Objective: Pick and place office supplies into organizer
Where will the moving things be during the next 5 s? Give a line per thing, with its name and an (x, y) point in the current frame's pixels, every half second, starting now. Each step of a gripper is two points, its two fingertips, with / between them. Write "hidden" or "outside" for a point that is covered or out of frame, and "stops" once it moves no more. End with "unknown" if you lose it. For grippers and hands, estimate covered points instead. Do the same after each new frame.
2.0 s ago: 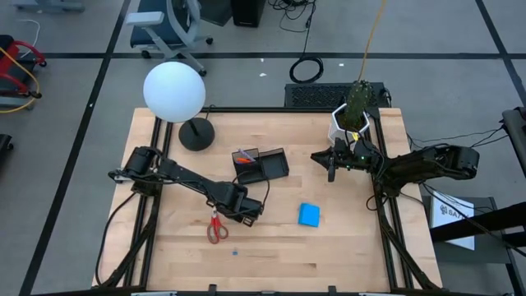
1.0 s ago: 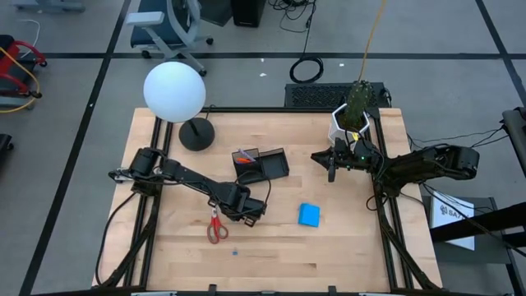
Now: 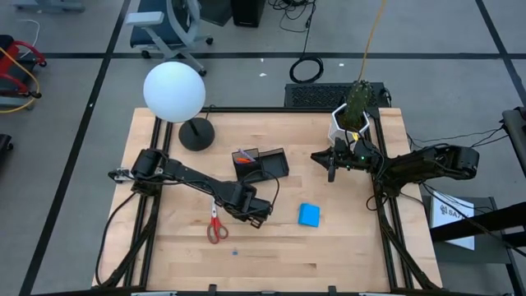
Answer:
robot's left gripper: (242, 213)/(242, 213) (244, 212)/(248, 215) (243, 209)/(249, 212) (240, 212)/(246, 216) (241, 211)/(246, 214) (243, 211)/(244, 211) (251, 190)/(252, 191) (250, 169)/(251, 170) stops

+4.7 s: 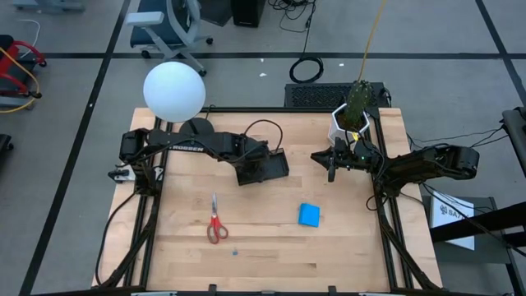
robot's left gripper: (248, 166)/(252, 169) (252, 166)/(256, 168) (243, 162)/(254, 167) (240, 164)/(249, 168) (236, 160)/(242, 163) (237, 163)/(243, 166) (240, 167)/(246, 170) (245, 196)/(250, 199) (240, 229)/(246, 230) (237, 249)/(244, 249) (234, 252)/(241, 252)

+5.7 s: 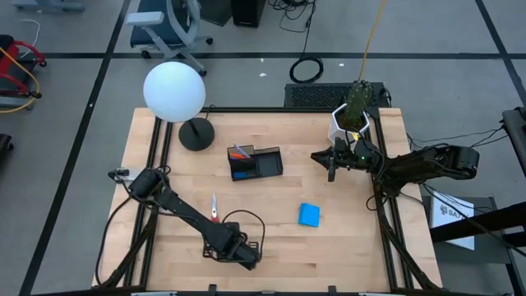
robot's left gripper: (230, 255)/(237, 255) (232, 251)/(239, 251) (231, 252)/(238, 253) (235, 255)/(236, 255) (235, 255)/(237, 255) (241, 244)/(243, 244) (249, 215)/(251, 216) (244, 183)/(246, 183) (243, 170)/(245, 171) (240, 165)/(248, 169) (235, 182)/(244, 188)

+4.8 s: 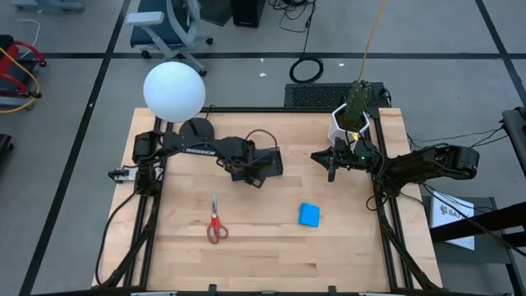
red-handled scissors: (216, 221) (216, 221) (216, 221) (216, 221) (217, 220) (217, 218) (217, 216) (218, 209) (221, 191) (231, 173) (247, 158)
robot's left gripper: (238, 172)/(248, 178) (233, 200)/(242, 204) (225, 226)/(234, 228) (220, 234)/(230, 235) (221, 234)/(231, 235) (223, 228)/(233, 230) (225, 227)/(227, 228) (227, 226)/(228, 226) (234, 203)/(234, 203) (247, 192)/(247, 193) (260, 178)/(261, 178)

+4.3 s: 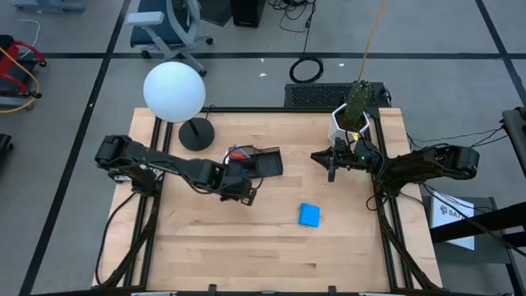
red-handled scissors: (225, 178) (241, 164) (256, 149) (259, 139) (260, 129) (253, 132) (253, 143) (253, 150) (247, 155) (242, 155) (242, 152)
robot's left gripper: (240, 192)/(241, 192) (258, 188)/(258, 188) (266, 161)/(267, 161) (270, 132)/(271, 132) (269, 121)/(269, 121) (248, 124)/(248, 124) (248, 131)/(247, 131) (254, 138)/(253, 138) (246, 148)/(246, 147) (239, 150)/(239, 150) (242, 147)/(238, 142)

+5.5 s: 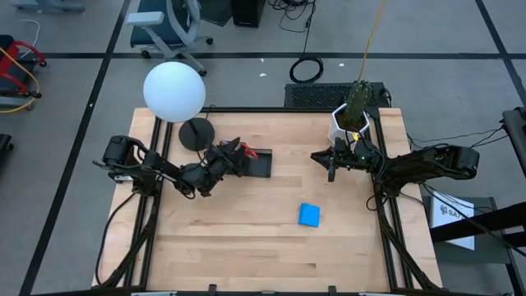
red-handled scissors: (244, 150) (241, 149) (239, 147) (238, 147) (238, 147) (238, 147) (238, 147) (238, 147) (237, 146) stops
robot's left gripper: (245, 145)/(240, 138) (240, 138)/(233, 132) (239, 140)/(233, 133) (239, 139)/(233, 133) (239, 139)/(233, 133) (239, 139)/(232, 133) (239, 138)/(232, 132) (239, 138)/(232, 132) (239, 139)/(233, 132) (234, 136)/(227, 130) (219, 133)/(212, 129)
robot's right gripper: (312, 157)/(312, 155) (312, 157)/(312, 155) (312, 152)/(312, 150) (291, 152)/(291, 151) (288, 137)/(288, 136) (269, 157)/(269, 155) (262, 153)/(265, 141) (246, 154)/(250, 141) (243, 143)/(243, 142) (244, 141)/(244, 141) (241, 138)/(241, 137)

